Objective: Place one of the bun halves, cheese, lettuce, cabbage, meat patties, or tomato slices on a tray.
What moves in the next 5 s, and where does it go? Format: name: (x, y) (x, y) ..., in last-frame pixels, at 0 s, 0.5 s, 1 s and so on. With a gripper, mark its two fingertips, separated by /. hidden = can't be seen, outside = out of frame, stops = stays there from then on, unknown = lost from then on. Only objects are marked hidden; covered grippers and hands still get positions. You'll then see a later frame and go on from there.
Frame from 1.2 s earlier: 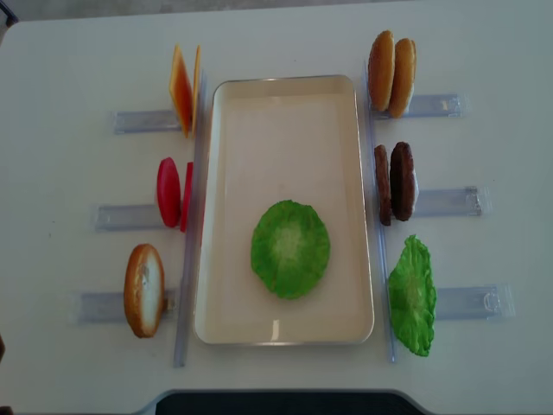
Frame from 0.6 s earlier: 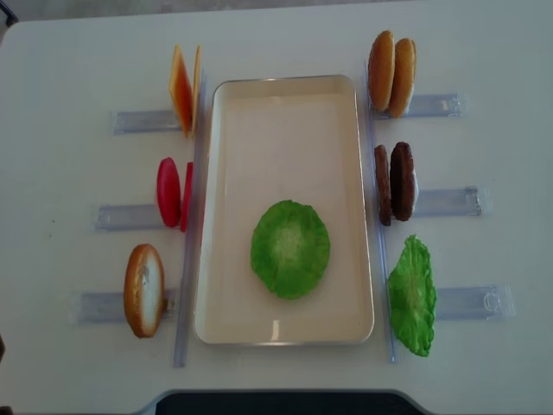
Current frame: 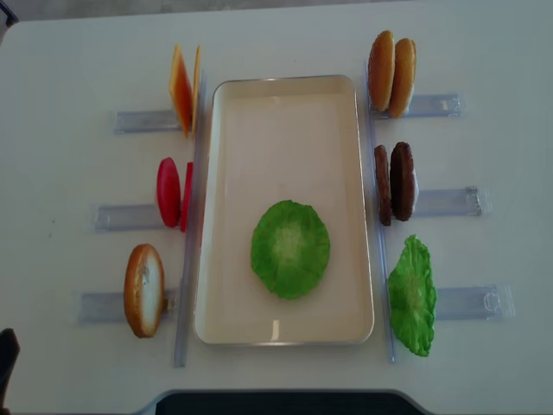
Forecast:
black robot gripper: outside outside (12, 271)/(0, 277) (41, 231)/(22, 238) (71, 190)/(43, 200) (98, 169)/(66, 179) (124, 171)/(92, 181) (188, 183)/(157, 190) (196, 184)/(166, 190) (204, 185)/(175, 190) (206, 194)/(178, 198)

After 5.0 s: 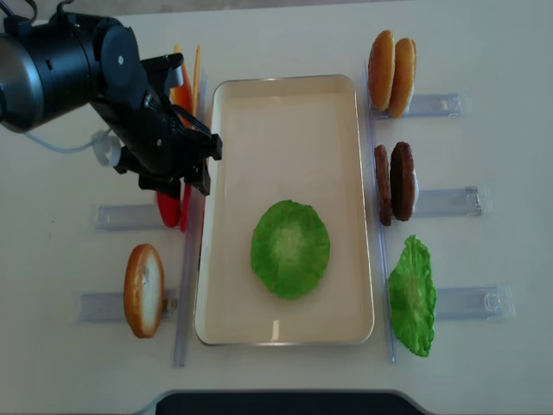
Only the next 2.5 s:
red tomato slice: (187, 197) (187, 197) (187, 197) (184, 198) (186, 186) (193, 169)
black robot gripper: (206, 194)/(178, 198) (203, 195)/(175, 197) (203, 203)/(177, 205) (195, 209)/(177, 208) (193, 197)/(179, 194) (195, 177)/(182, 173)

